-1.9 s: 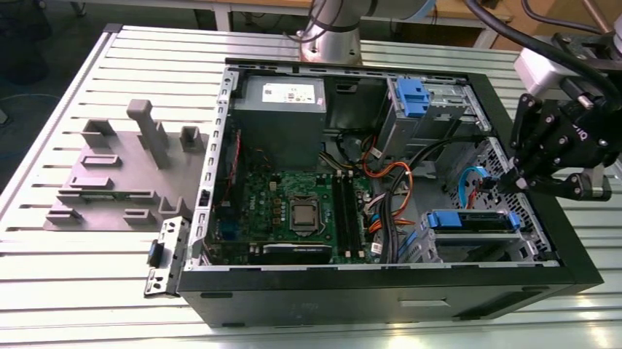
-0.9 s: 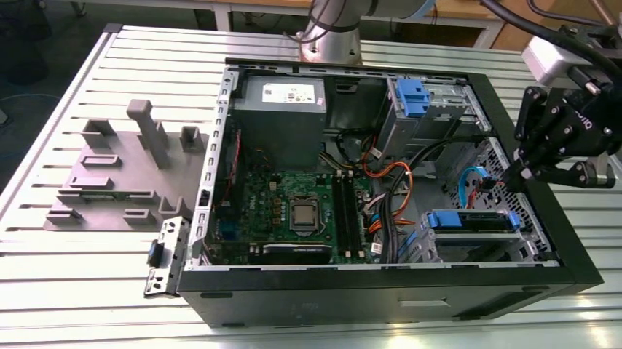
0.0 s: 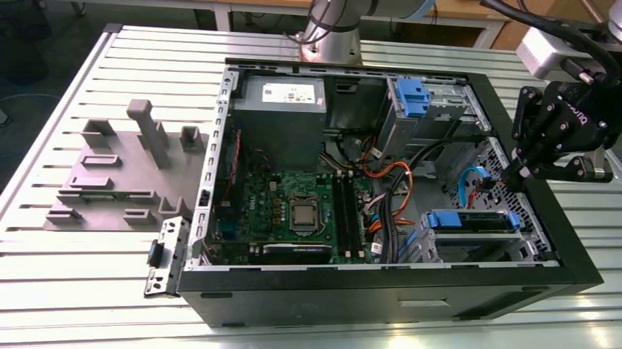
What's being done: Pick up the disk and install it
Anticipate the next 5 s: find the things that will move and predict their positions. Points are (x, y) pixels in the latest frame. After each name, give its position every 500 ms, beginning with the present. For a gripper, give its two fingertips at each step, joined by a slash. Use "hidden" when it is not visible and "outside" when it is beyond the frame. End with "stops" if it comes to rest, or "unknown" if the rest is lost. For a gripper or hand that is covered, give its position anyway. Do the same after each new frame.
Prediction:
gripper: (511, 179)/(511, 180) (512, 178)/(513, 178) (513, 179)/(515, 181) (513, 178)/(518, 188) (513, 177)/(522, 192) (512, 174)/(520, 188) (512, 174)/(520, 188) (512, 173)/(520, 187) (510, 175)/(519, 188) (510, 175)/(519, 188) (513, 180)/(515, 184)

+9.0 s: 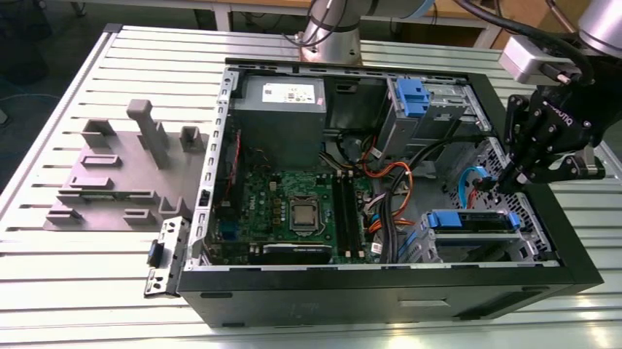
gripper: (507, 183)/(510, 188) (506, 187)/(509, 192) (504, 192)/(507, 196) (504, 194)/(506, 198) (503, 194)/(506, 199) (502, 195)/(505, 200) (500, 196)/(503, 201) (497, 197)/(499, 202) (494, 199)/(497, 203) stops

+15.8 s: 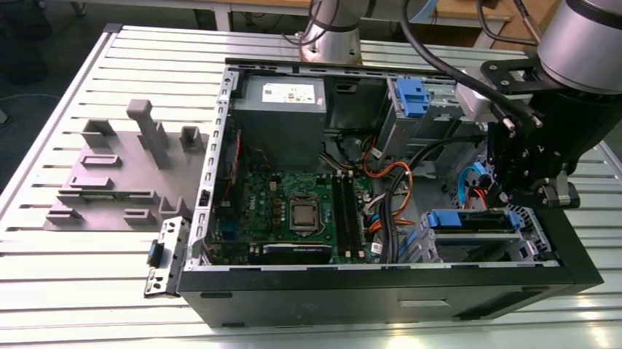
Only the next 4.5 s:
gripper: (496, 203)/(496, 203) (497, 202)/(497, 202) (497, 202)/(497, 202) (496, 202)/(496, 202) (493, 202)/(493, 202) (493, 201)/(494, 202) (496, 198)/(497, 198) (497, 195)/(498, 195) (497, 191)/(497, 191) (496, 187)/(496, 187)

